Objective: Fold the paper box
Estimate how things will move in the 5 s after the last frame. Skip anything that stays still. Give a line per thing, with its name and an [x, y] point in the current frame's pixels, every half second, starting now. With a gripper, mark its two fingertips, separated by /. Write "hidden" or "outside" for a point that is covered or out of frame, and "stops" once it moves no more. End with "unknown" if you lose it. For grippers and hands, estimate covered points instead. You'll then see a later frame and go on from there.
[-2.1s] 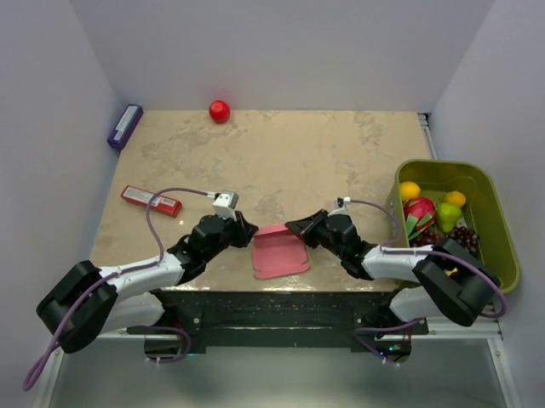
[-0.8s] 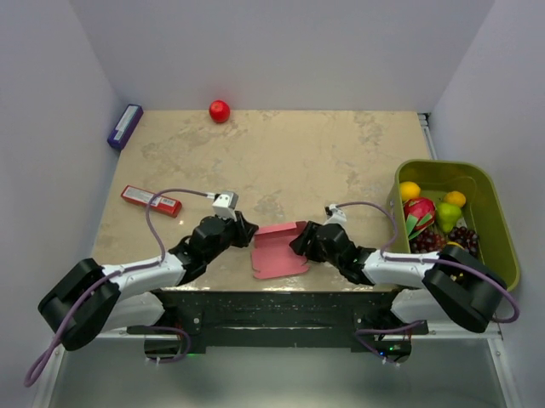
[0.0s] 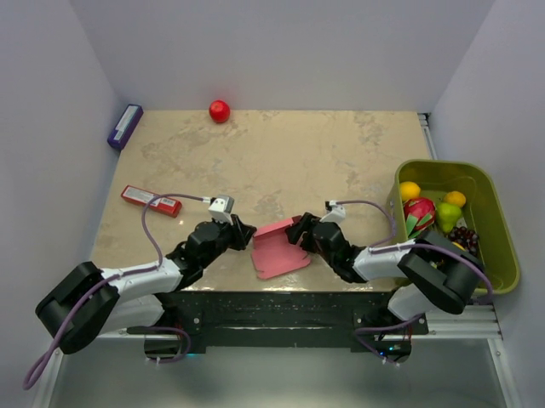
pink paper box: [279, 247] [281, 244] [284, 251] [284, 252] [284, 252] [285, 251] [282, 251] [270, 246] [261, 225] [261, 222] [263, 226]
robot's left gripper: [251, 227]/[255, 228] [252, 226]/[256, 226] [243, 215]/[264, 220] [234, 239]/[253, 243] [236, 248]/[254, 251] [236, 249]/[253, 252] [242, 252]/[257, 255] [238, 238]/[256, 240] [224, 228]/[246, 230] [218, 213]/[241, 215] [227, 221]/[248, 226]
robot's right gripper: [287, 229]/[304, 234] [283, 225]/[299, 229] [298, 238]/[317, 242] [314, 241]/[334, 243] [304, 226]/[320, 225] [300, 226]/[316, 222] [294, 225]/[304, 221] [294, 230]/[296, 229] [295, 225]/[295, 225] [300, 220]/[300, 220] [303, 221]/[303, 221]

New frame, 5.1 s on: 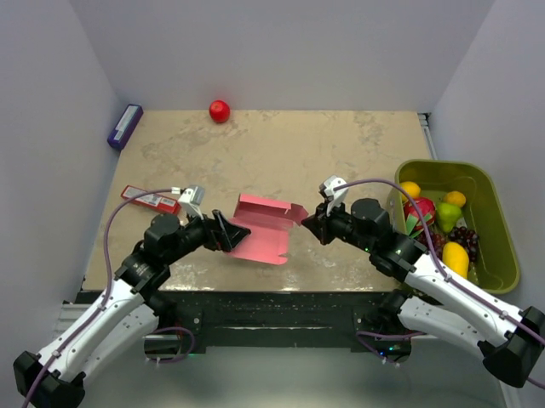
pink paper box: [263, 227] [261, 226] [258, 230] [257, 236] [253, 233] [251, 228] stops
robot's left gripper: [229, 224]/[249, 229] [246, 232]/[247, 232] [246, 236]/[247, 236] [246, 248]/[246, 248] [241, 237]/[241, 237] stops
robot's right gripper: [303, 221]/[303, 220] [303, 219]/[304, 219] [308, 209]/[308, 208] [303, 204]/[303, 204] [296, 212]/[304, 201] [283, 221]/[290, 218] [274, 210]/[282, 209] [269, 208]/[276, 207] [263, 211]/[270, 209] [266, 206]/[274, 204] [266, 203]/[275, 201]

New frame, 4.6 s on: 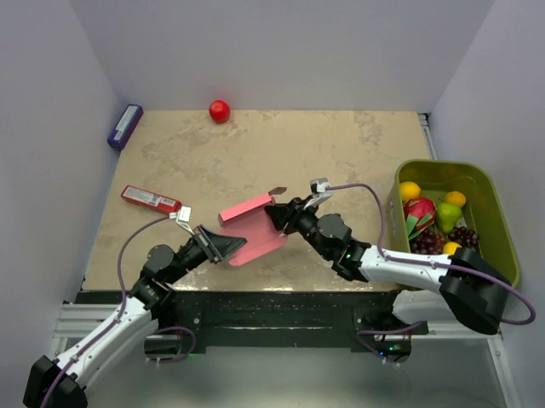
pink paper box: [251, 228] [251, 228] [250, 228] [252, 228] [253, 229] [257, 231] [260, 235] [260, 234] [259, 233] [260, 243] [263, 239]
robot's left gripper: [245, 239]/[245, 238] [244, 239]/[244, 239] [244, 239]/[244, 239] [245, 240]/[246, 240] [246, 239]/[246, 239] [251, 243]/[251, 243] [251, 245]/[251, 245] [251, 247]/[252, 247] [253, 245]/[253, 245] [253, 255]/[253, 255] [255, 262]/[256, 261]
robot's right gripper: [267, 205]/[275, 204] [266, 202]/[275, 200] [269, 202]/[270, 201] [262, 209]/[264, 208] [259, 218]/[275, 212] [300, 213]/[318, 208] [295, 210]/[310, 198] [288, 210]/[294, 203] [279, 208]/[280, 208] [280, 220]/[280, 220] [286, 230]/[286, 230]

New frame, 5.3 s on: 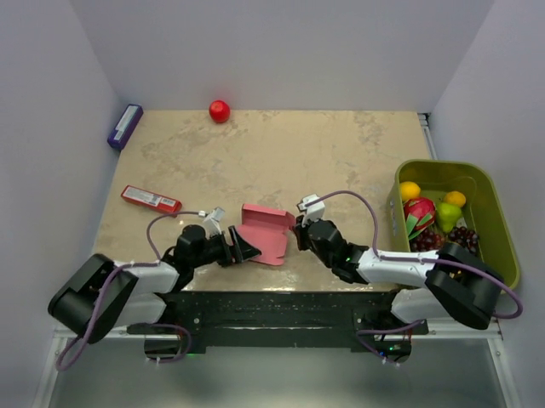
pink paper box: [265, 233] [265, 224] [259, 230] [256, 234] [255, 237] [254, 237] [254, 234] stops
robot's left gripper: [246, 254]/[260, 251] [225, 222]/[246, 221] [218, 209]/[240, 207] [226, 206]/[243, 205] [229, 211]/[240, 210] [234, 207]/[240, 207] stops
robot's right gripper: [293, 226]/[294, 226] [293, 226]/[294, 226] [291, 227]/[292, 227] [288, 229]/[289, 229] [287, 231]/[287, 231] [286, 232]/[286, 231] [283, 229]/[283, 228] [277, 224]/[278, 224] [269, 227]/[277, 224] [288, 206]/[308, 201] [287, 224]/[301, 218]

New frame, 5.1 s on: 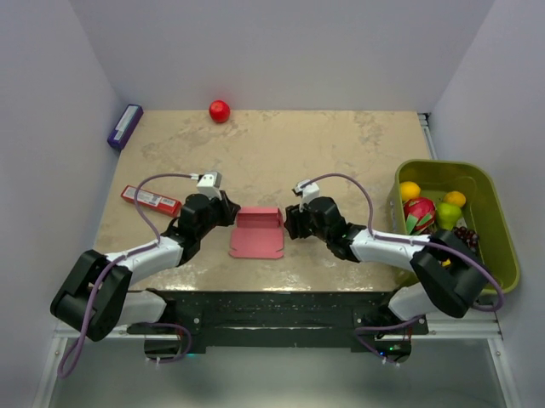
pink paper box: [257, 232] [257, 232] [257, 231] [259, 229] [261, 228] [265, 226] [268, 225] [269, 224] [268, 223] [269, 229] [269, 229]
robot's left gripper: [235, 206]/[238, 206] [236, 205]/[239, 206] [236, 205]/[239, 206] [236, 205]/[238, 205] [236, 205]/[239, 205] [239, 207]/[242, 207] [241, 208]/[243, 208] [244, 210]/[246, 210] [238, 214]/[252, 219] [223, 213]/[243, 218] [232, 201]/[253, 208]
robot's right gripper: [285, 224]/[298, 217] [277, 226]/[289, 217] [275, 225]/[287, 215] [272, 222]/[282, 210] [273, 212]/[277, 208] [277, 206]/[280, 204] [279, 202]/[281, 201] [284, 201]/[286, 200] [284, 201]/[286, 200] [277, 222]/[287, 217] [290, 216]/[305, 210]

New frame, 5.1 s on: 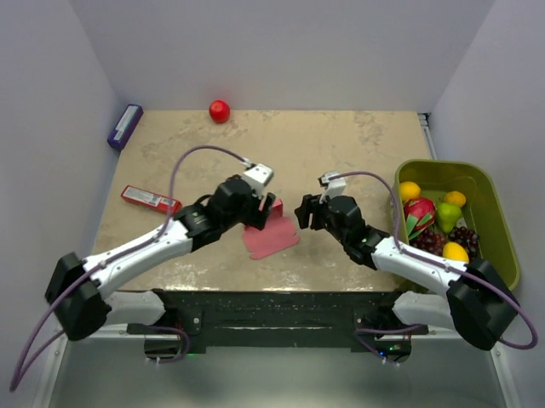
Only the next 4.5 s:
robot's left gripper: [248, 199]/[268, 211] [246, 204]/[262, 221] [256, 204]/[259, 206] [253, 212]/[255, 213] [244, 210]/[255, 215] [234, 212]/[245, 216] [238, 239]/[250, 245] [216, 211]/[239, 216] [224, 198]/[246, 211] [223, 198]/[244, 211]
robot's right gripper: [296, 210]/[314, 206] [309, 204]/[330, 202] [311, 208]/[329, 206] [310, 211]/[328, 210] [290, 222]/[307, 222] [297, 227]/[314, 228] [268, 183]/[286, 183] [288, 187]/[309, 183] [293, 220]/[311, 212] [287, 219]/[296, 214]

